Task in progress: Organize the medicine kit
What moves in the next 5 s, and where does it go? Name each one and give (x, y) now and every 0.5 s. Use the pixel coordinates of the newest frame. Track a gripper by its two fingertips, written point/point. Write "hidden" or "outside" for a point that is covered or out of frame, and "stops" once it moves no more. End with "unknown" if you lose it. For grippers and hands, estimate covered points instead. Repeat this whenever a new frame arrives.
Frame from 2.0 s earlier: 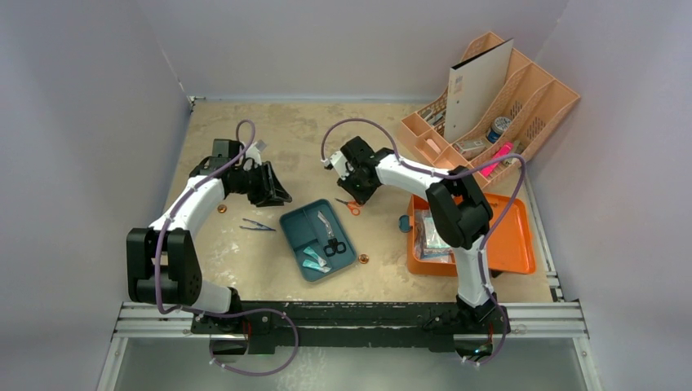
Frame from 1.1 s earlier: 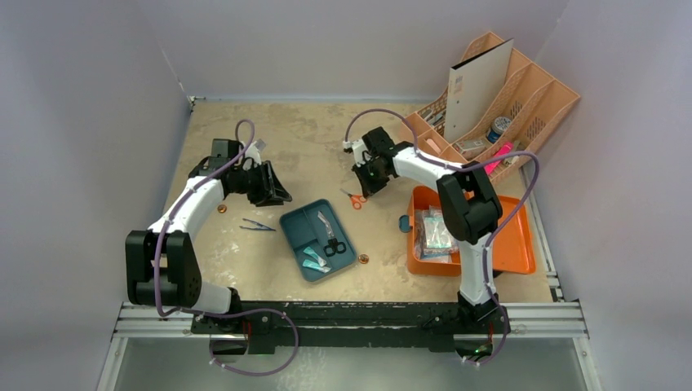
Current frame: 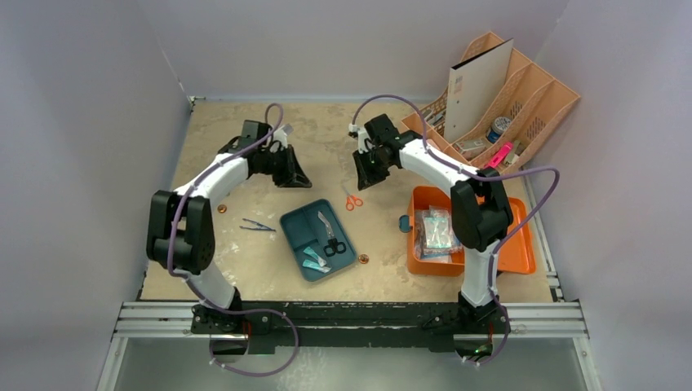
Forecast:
robot's left gripper: (311, 184)/(312, 184) (340, 176)/(341, 175) (342, 186)/(344, 186) (343, 195)/(346, 194) (347, 203)/(348, 202) (348, 204)/(349, 203) (348, 208)/(349, 208) (348, 208)/(349, 207) (343, 185)/(345, 183) (295, 167)/(306, 163) (279, 192)/(298, 186)
robot's right gripper: (360, 188)/(362, 187) (364, 185)/(367, 185) (361, 189)/(367, 189) (355, 196)/(361, 197) (354, 200)/(361, 200) (358, 196)/(364, 197) (360, 198)/(367, 199) (357, 199)/(363, 201) (362, 198)/(368, 199) (353, 202)/(361, 200) (348, 205)/(357, 202)

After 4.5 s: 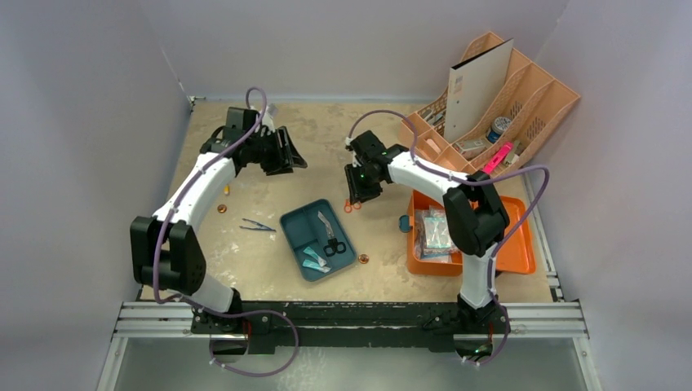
orange-handled scissors: (351, 201) (351, 201) (351, 201) (350, 202) (349, 203) (348, 201) (334, 214) (326, 230) stops
robot's left gripper: (294, 169)/(306, 164) (279, 192)/(298, 186) (278, 197)/(297, 190) (277, 195)/(296, 189) (281, 191)/(298, 185) (276, 192)/(293, 185) (262, 190)/(279, 180) (251, 196)/(273, 184) (249, 208)/(269, 194) (250, 221)/(263, 209) (249, 229)/(254, 222)
robot's right gripper: (352, 202)/(361, 200) (348, 205)/(357, 202) (348, 205)/(356, 202) (352, 206)/(354, 205) (351, 209)/(351, 209) (351, 206)/(351, 206) (334, 223)/(334, 223) (331, 236)/(331, 236) (328, 233)/(331, 232) (321, 218)/(332, 214) (328, 226)/(355, 214)

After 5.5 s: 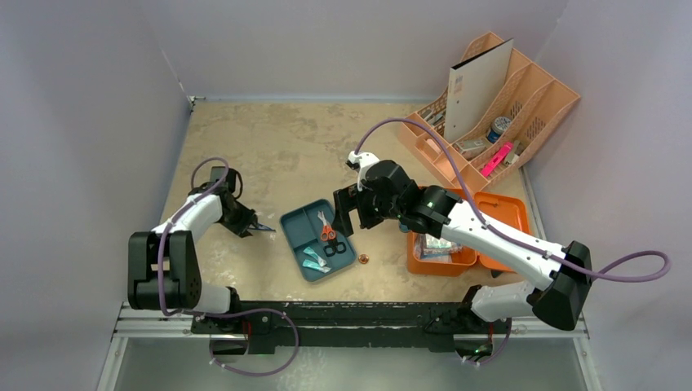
blue tweezers: (257, 226) (259, 226) (262, 228) (263, 228) (263, 228) (263, 228) (263, 224) (286, 206) (325, 222) (329, 230) (332, 236)
robot's left gripper: (251, 233)/(255, 227) (254, 229)/(257, 226) (256, 228)/(257, 227) (253, 229)/(259, 221) (256, 226)/(261, 219) (258, 225)/(261, 222) (259, 219)/(261, 217) (281, 195)/(283, 194) (321, 212)/(323, 210) (326, 224)/(328, 223) (330, 229)/(332, 228)
robot's right gripper: (334, 225)/(360, 211) (335, 226)/(362, 212) (335, 227)/(362, 213) (335, 226)/(362, 213) (335, 226)/(362, 213) (335, 226)/(362, 213) (335, 226)/(362, 213) (341, 228)/(368, 214) (349, 225)/(377, 211) (354, 225)/(383, 211) (355, 224)/(384, 211)

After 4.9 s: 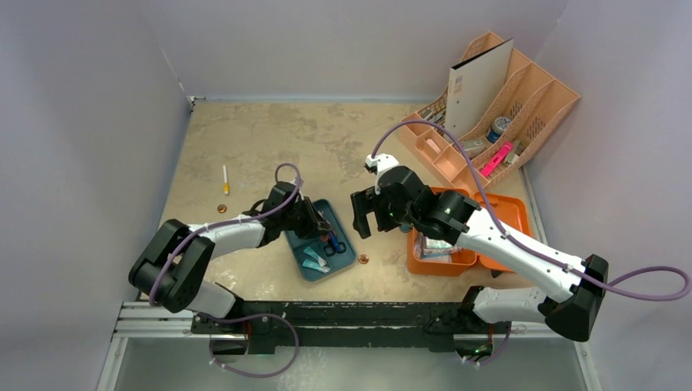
robot's left gripper: (329, 229)/(331, 228) (332, 230)/(334, 229) (326, 232)/(333, 228) (321, 226)/(325, 224) (320, 226)/(322, 226) (317, 225)/(320, 224) (316, 218)/(324, 215) (273, 190)/(281, 184) (277, 205)/(284, 200) stops
robot's right gripper: (355, 224)/(384, 210) (355, 225)/(384, 211) (354, 225)/(383, 211) (353, 226)/(383, 213) (353, 227)/(382, 214) (353, 228)/(382, 214) (351, 227)/(377, 215) (336, 236)/(347, 229) (323, 243)/(332, 235) stops

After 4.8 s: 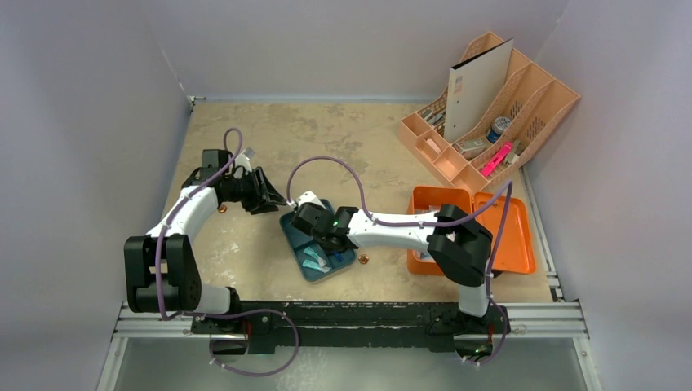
robot's right gripper: (329, 240)/(334, 236) (323, 242)/(330, 236) (325, 244)/(331, 238) (329, 245)/(333, 240) (331, 241)/(336, 237) (331, 236)/(335, 232) (342, 235)/(353, 227) (362, 255)/(372, 245) (358, 257)/(367, 247) (360, 260)/(366, 253) (363, 260)/(367, 254)

